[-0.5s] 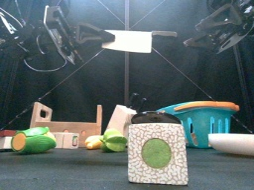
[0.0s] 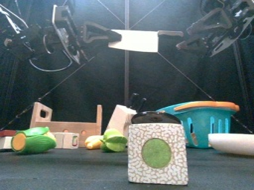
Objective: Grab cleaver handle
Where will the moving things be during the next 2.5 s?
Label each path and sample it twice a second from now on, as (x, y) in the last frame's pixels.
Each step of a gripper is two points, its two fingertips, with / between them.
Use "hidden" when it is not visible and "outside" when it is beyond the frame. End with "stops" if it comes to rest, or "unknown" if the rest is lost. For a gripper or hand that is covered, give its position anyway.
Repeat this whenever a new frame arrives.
toy cleaver with white blade: (142, 40) (153, 36) stops
left gripper: (121, 37)/(119, 40) (132, 34)/(130, 37) (133, 31)/(131, 35) stops
right gripper: (187, 31)/(177, 47) (184, 27)/(174, 43) (183, 29)/(173, 40) (181, 27)/(175, 37) (181, 28)/(175, 36) (179, 31)/(177, 34)

